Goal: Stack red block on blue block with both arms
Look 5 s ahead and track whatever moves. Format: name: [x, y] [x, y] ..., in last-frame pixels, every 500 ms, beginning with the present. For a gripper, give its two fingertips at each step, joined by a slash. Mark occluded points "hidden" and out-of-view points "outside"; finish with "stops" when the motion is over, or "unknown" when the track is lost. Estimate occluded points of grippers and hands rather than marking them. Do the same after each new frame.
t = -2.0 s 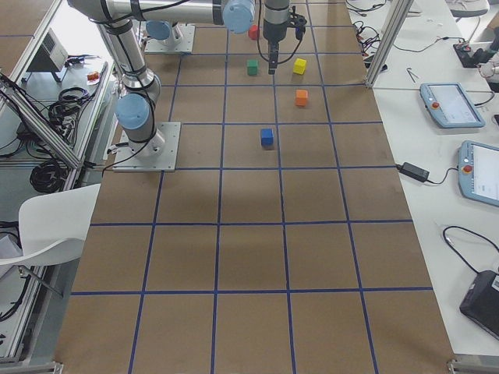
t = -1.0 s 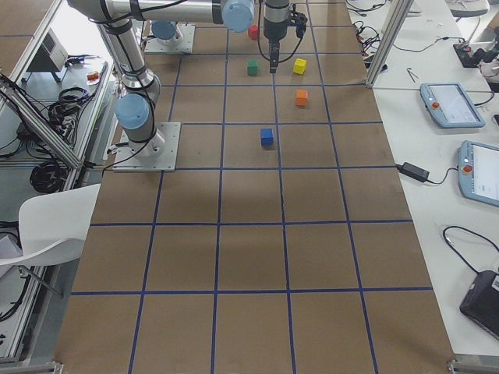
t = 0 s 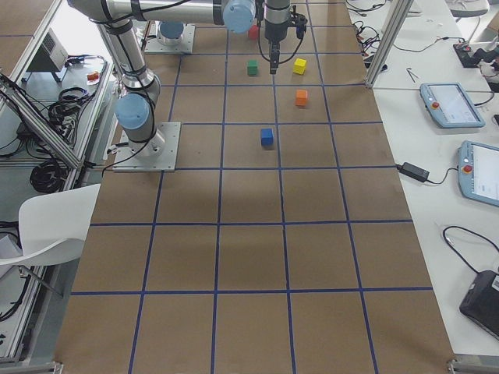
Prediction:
red block: [253, 32] [253, 32] [257, 29] [262, 43] [266, 60] [271, 78] [270, 86] [268, 90] stops
robot's left gripper: [253, 22]/[257, 30] [252, 28]/[256, 35] [255, 28]/[258, 33] [275, 16]/[277, 22] [278, 43]/[280, 49] [272, 74]/[272, 81] [268, 82]/[268, 90] [272, 62]/[274, 74] [277, 18]/[281, 28] outside outside
robot's right gripper: [272, 57]/[273, 73] [272, 57]/[273, 73] [272, 58]/[273, 74] [272, 58]/[273, 74] [272, 58]/[273, 74] [272, 58]/[273, 74] [273, 58]/[274, 74] [273, 58]/[274, 74] [268, 55]/[268, 70] [265, 70]/[263, 82] [267, 81]/[264, 94]

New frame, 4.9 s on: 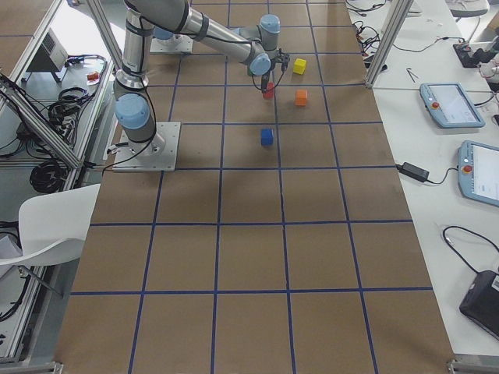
red block: [268, 90] [269, 90] [270, 89] [270, 101] [270, 116] [269, 126] stops
robot's right gripper: [266, 80]/[263, 92] [268, 82]/[266, 94] [269, 86]/[269, 93] [272, 94]/[272, 102] [267, 114]/[267, 123] [270, 124]/[271, 133] stops

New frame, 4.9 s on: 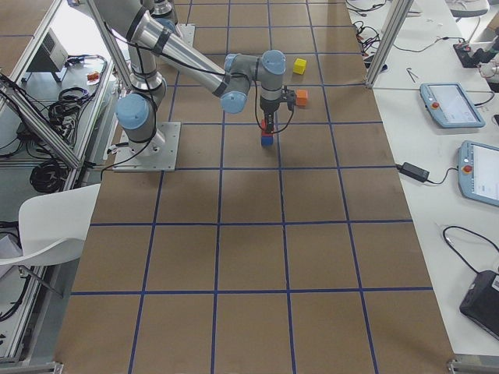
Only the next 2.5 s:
robot's right gripper: [267, 124]/[268, 133] [267, 124]/[267, 133] [268, 120]/[269, 134] [276, 100]/[278, 116] [273, 61]/[276, 77] [274, 56]/[277, 71]

